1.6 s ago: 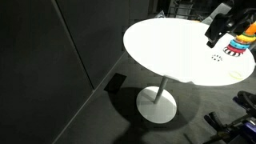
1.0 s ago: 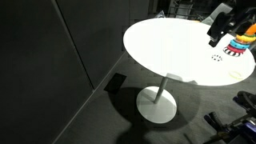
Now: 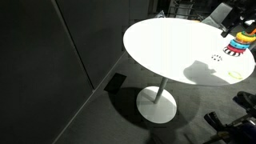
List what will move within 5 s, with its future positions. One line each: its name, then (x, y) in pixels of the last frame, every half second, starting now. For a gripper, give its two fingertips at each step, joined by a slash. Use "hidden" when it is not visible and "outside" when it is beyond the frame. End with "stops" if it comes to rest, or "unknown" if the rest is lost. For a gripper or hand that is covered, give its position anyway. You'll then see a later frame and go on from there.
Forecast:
black robot gripper: (223, 36)/(242, 35) (228, 36)/(246, 37) (232, 36)/(250, 39) (233, 35)/(251, 37) (236, 26)/(254, 29) (240, 17)/(254, 21) (241, 15)/(254, 20) (239, 18)/(254, 23) (240, 21)/(254, 27) (242, 26)/(254, 30) (242, 29)/(254, 33)

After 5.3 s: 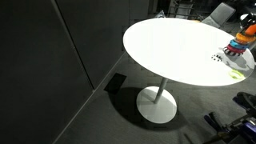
yellow-orange ring: (246, 38) (246, 38) (246, 38) (245, 38) (245, 38) (245, 36) (247, 30) (249, 21) (251, 12) (244, 14) (232, 21)
small teal ring: (248, 34) (248, 34) (248, 34) (248, 34) (248, 34) (247, 33) (248, 27) (250, 18) (251, 10) (244, 11) (233, 19)
black robot gripper: (240, 31)/(254, 35) (240, 32)/(254, 37) (240, 34)/(254, 38) (240, 36)/(254, 39) (240, 37)/(252, 40) (243, 36)/(248, 37) (245, 30)/(249, 32) (248, 22)/(252, 23) (250, 14)/(254, 15) (243, 15)/(247, 16) (232, 22)/(236, 23)

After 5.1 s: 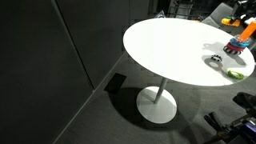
yellow-orange ring: (231, 22) (225, 31) (221, 36) (220, 38) (213, 48) (211, 52) stops
small teal ring: (231, 20) (225, 28) (222, 33) (220, 36) (214, 43) (212, 45) stops
black robot gripper: (231, 23)/(234, 24) (225, 31)/(228, 32) (221, 37)/(224, 38) (218, 40)/(222, 40) (217, 39)/(229, 42) (221, 38)/(237, 41) (226, 37)/(242, 40) (230, 36)/(246, 40) (233, 35)/(249, 39) stops

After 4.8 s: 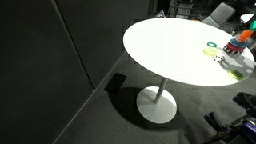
black robot gripper: (232, 35)/(249, 40) (232, 36)/(248, 42) (233, 37)/(248, 43) (234, 38)/(246, 42) (235, 38)/(244, 42) (236, 38)/(241, 41) (232, 40)/(240, 42) (227, 41)/(238, 44) (223, 42)/(236, 46) (221, 45)/(235, 49) (220, 47)/(234, 50)

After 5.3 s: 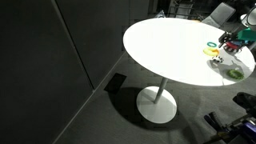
yellow-orange ring: (211, 52) (211, 52) (211, 52) (212, 52) (216, 52) (216, 53) (216, 53) (216, 53) (217, 53) (218, 53) (219, 51)
black robot gripper: (219, 47)/(233, 51) (218, 48)/(232, 52) (217, 50)/(231, 53) (217, 51)/(230, 54) (221, 50)/(228, 52) (222, 49)/(228, 52) (219, 49)/(232, 53) (218, 50)/(232, 54) (218, 52)/(230, 54) (222, 52)/(226, 53) (223, 50)/(226, 51)

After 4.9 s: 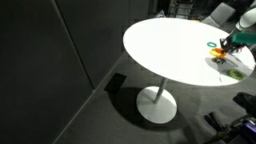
yellow-orange ring: (218, 53) (220, 46) (225, 34) (236, 25) (247, 16) (254, 14) (254, 16) (254, 18) (254, 18) (254, 17) (254, 15)
black robot gripper: (222, 52)/(226, 53) (226, 45)/(229, 46) (231, 33)/(234, 34) (241, 24)/(244, 25) (253, 15)/(254, 16) outside outside outside outside outside outside

